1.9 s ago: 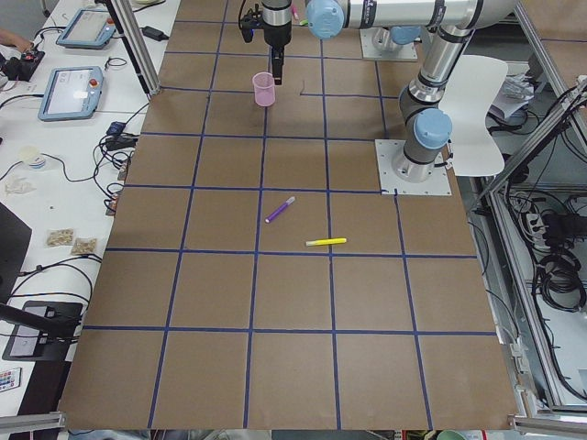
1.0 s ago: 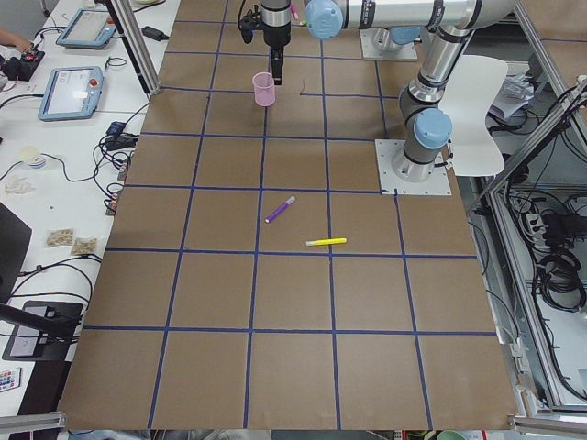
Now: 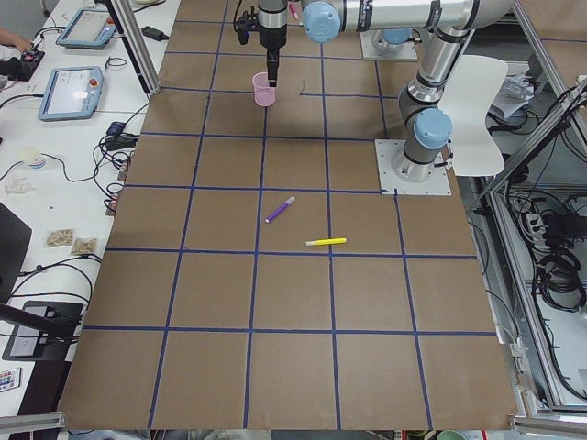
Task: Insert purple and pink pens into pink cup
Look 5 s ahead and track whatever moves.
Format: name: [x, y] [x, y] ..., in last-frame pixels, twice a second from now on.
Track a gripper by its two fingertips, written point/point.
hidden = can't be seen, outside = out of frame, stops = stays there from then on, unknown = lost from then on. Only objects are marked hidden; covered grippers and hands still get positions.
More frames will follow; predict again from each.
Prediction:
purple pen: [280, 210] [280, 210] [280, 210] [280, 210] [280, 210] [280, 210] [280, 210] [280, 210] [276, 206] [271, 200] [266, 193]
pink pen: [294, 12] [294, 12] [294, 12] [294, 12] [294, 12] [294, 12] [293, 11] [292, 10] [286, 12] [276, 15] [266, 18]
robot's left gripper: [273, 88]/[274, 69] [267, 120]/[262, 100] [270, 166]/[260, 145] [276, 202]/[264, 181] [275, 218]/[262, 198] [276, 224]/[264, 205] [277, 226]/[266, 209] [277, 226]/[268, 212] [271, 221]/[269, 218] [260, 213]/[258, 209] [252, 202]/[251, 198]
robot's right gripper: outside outside outside outside [296, 2]/[281, 5] [295, 6]/[281, 9] [292, 8]/[284, 10] [289, 8]/[287, 9] outside outside [268, 12]/[264, 12]

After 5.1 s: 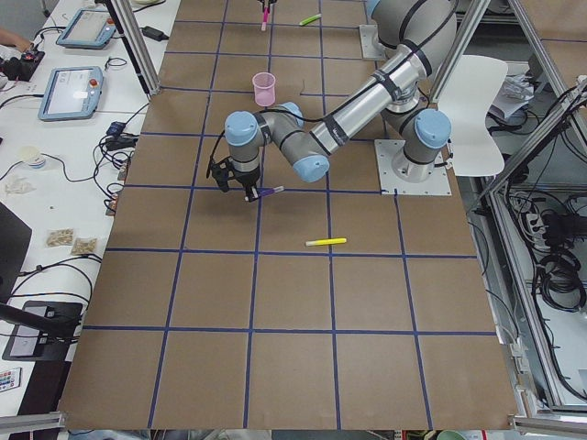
purple pen: [265, 192] [261, 176] [256, 160] [254, 152] [252, 151] [249, 148] [244, 133] [240, 109] [242, 87] [247, 79] [252, 73]
pink pen: [265, 18] [265, 32] [264, 47] [263, 60] hidden hidden [265, 84] stops
robot's left gripper: [252, 201]/[250, 197] [249, 193]/[247, 189] [242, 165]/[241, 161] [241, 158]/[239, 154] [241, 158]/[239, 154] [236, 154]/[235, 150] [232, 137]/[230, 134] [226, 113]/[225, 109] [231, 88]/[229, 85] [239, 75]/[238, 72] [240, 73]/[239, 70]
robot's right gripper: [268, 14]/[264, 14] [268, 31]/[264, 31] [266, 40]/[262, 40] [264, 49]/[260, 48] [265, 56]/[261, 56] [267, 62]/[262, 62] [271, 57]/[253, 54] [265, 27]/[244, 20] outside outside outside

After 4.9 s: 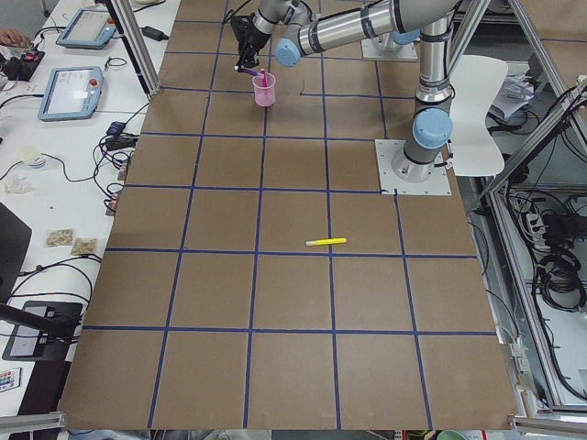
purple pen: [251, 72] [255, 75] [259, 80] [263, 88] stops
robot's left gripper: [240, 73]/[238, 70] [243, 75]/[242, 72] [247, 76]/[245, 73] [250, 78]/[246, 70] [253, 79]/[246, 62] [251, 81]/[246, 64] [255, 82]/[253, 64] [266, 90]/[265, 72] [269, 89]/[269, 71] [272, 87]/[273, 69] [275, 85]/[276, 66]

